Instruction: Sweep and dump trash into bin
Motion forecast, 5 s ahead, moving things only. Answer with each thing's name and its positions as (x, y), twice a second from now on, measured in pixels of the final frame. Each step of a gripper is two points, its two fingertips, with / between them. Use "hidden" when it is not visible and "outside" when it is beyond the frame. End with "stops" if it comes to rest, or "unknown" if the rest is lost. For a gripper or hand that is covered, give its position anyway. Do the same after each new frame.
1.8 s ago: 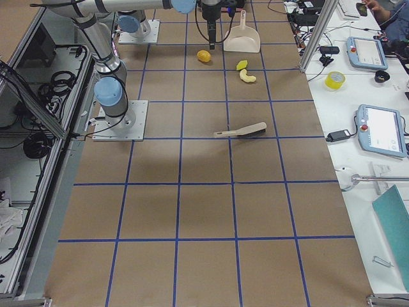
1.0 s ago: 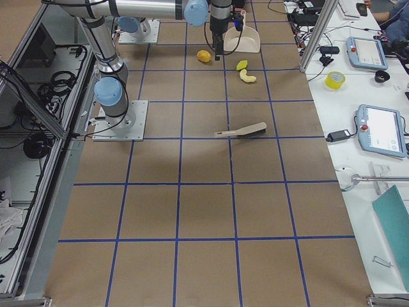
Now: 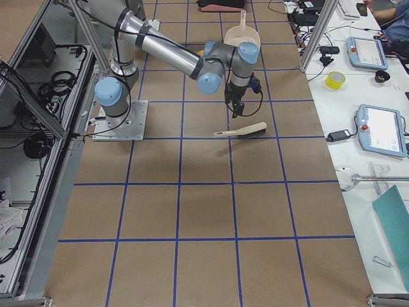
beige hand brush: (243, 131) (243, 131) (243, 131) (244, 124) (245, 114) (241, 92) (239, 77) (239, 67) (239, 53) (238, 39) (234, 37)
yellow sponge piece: hidden hidden (242, 65) (242, 65) (242, 65) (242, 65) (241, 62) (239, 58) (240, 49) (240, 37) (240, 34)
pale curved bread piece: hidden hidden (247, 77) (247, 77) (247, 77) (247, 77) hidden hidden hidden (242, 42) hidden
robot's left gripper: outside/(222, 1) outside outside (247, 3)/(234, 4) (251, 11)/(238, 11) (250, 17)/(237, 17) (249, 19)/(236, 19) (246, 21)/(238, 20) stops
robot's right gripper: (227, 105)/(233, 118) (221, 125)/(228, 139) (219, 130)/(224, 140) (220, 134)/(222, 138) (221, 117)/(222, 121) (218, 86)/(218, 88) (215, 76)/(215, 79) (217, 65)/(217, 68) (220, 49)/(220, 52) (219, 34)/(219, 37) (217, 31)/(217, 34)

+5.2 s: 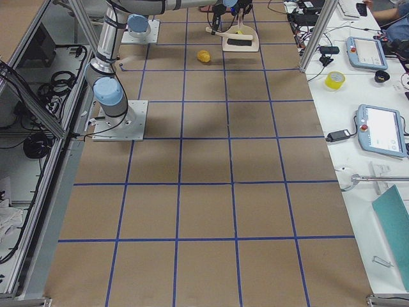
beige hand brush: (233, 38) (211, 49) (195, 57) (189, 60) (191, 59) (196, 54) (200, 47) (203, 41) (207, 43) (228, 56) (240, 73)
beige dustpan: (240, 37) (231, 34) (218, 34) (211, 36) (210, 36) (210, 36) (210, 36) (211, 36) (212, 35) (214, 31) (217, 23)
orange potato-shaped lump: (204, 56) (204, 56) (204, 56) (204, 56) (204, 56) (208, 49) (215, 42) (221, 40) (222, 37) hidden hidden
yellow sponge piece: (240, 33) (230, 31) (217, 32) (210, 33) (209, 34) (209, 35) (209, 34) (208, 33) (209, 31) hidden hidden
pale curved bread piece: hidden (229, 36) (217, 38) (210, 39) (209, 40) (209, 40) (209, 39) (209, 37) (210, 36) hidden hidden
robot's left gripper: (242, 20)/(237, 20) (234, 16)/(229, 16) (220, 15)/(216, 15) (212, 19)/(208, 18) (212, 19)/(207, 19) (212, 19)/(207, 19) (212, 19)/(207, 19) (213, 19)/(208, 18) (213, 17)/(209, 17) (214, 15)/(209, 16) (214, 12)/(210, 12)
robot's right gripper: (213, 32)/(213, 35) (192, 39)/(191, 41) (175, 49)/(173, 51) (167, 50)/(165, 52) (170, 50)/(168, 52) (179, 49)/(178, 51) (181, 40)/(181, 43) (182, 39)/(182, 41) (186, 41)/(186, 43) (205, 49)/(204, 52) (220, 70)/(219, 73)

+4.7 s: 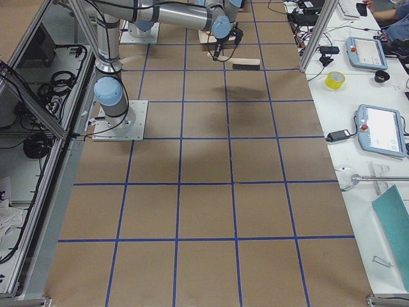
beige hand brush: (238, 62) (241, 82) (244, 102) (247, 119) (248, 122) (249, 126) (249, 130) (248, 130) stops
beige dustpan: (215, 28) (219, 18) (222, 8) (225, 1) hidden hidden hidden hidden hidden hidden hidden
robot's left gripper: (214, 14)/(210, 14) (215, 11)/(210, 11) outside outside outside outside outside outside outside outside outside
robot's right gripper: (215, 57)/(214, 60) (221, 81)/(220, 84) (218, 98)/(218, 102) (223, 119)/(224, 123) (225, 128)/(226, 132) (224, 129)/(225, 133) (224, 129)/(225, 133) (226, 126)/(227, 135) (226, 124)/(227, 135) (225, 116)/(227, 128) (223, 111)/(224, 123)

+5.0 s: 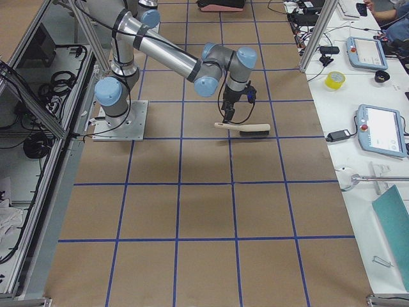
beige dustpan: hidden hidden hidden (244, 29) (241, 35) stops
robot's left gripper: outside outside outside (243, 12)/(238, 12) (241, 18)/(237, 18) (245, 17)/(234, 16) (243, 11)/(232, 11) (239, 10)/(229, 13) (234, 8)/(228, 13) (229, 7)/(225, 14) (228, 7)/(226, 14)
robot's right gripper: (223, 111)/(224, 123) (223, 100)/(223, 112) (219, 75)/(218, 87) (217, 56)/(214, 69) (215, 54)/(212, 66) stops

